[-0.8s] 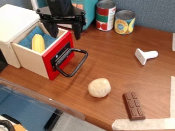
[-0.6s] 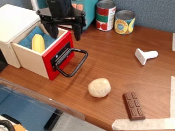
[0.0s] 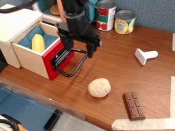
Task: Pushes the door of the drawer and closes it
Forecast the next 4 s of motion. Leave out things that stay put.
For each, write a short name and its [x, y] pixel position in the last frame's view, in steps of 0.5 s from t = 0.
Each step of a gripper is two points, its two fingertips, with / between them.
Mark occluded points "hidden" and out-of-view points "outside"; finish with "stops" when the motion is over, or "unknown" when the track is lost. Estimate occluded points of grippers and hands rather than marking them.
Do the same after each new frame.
wooden drawer with red front and black handle: [46, 51] [45, 51] [43, 50] [40, 49] [34, 46] [27, 43] [19, 39] [18, 39] [18, 39]
yellow toy corn: [38, 45] [38, 44] [35, 43] [33, 42] [26, 40] [18, 36] hidden hidden hidden
blue cloth: [38, 42] [37, 42] [35, 41] [32, 40] [26, 37] [18, 33] hidden hidden hidden
black robot gripper: [69, 51]/[90, 57] [77, 60]/[97, 67] [77, 66]/[97, 71] [78, 71]/[96, 76] [70, 67]/[88, 70] [62, 62]/[80, 64] [54, 58]/[72, 60] [53, 56]/[71, 58] [58, 60]/[77, 61]

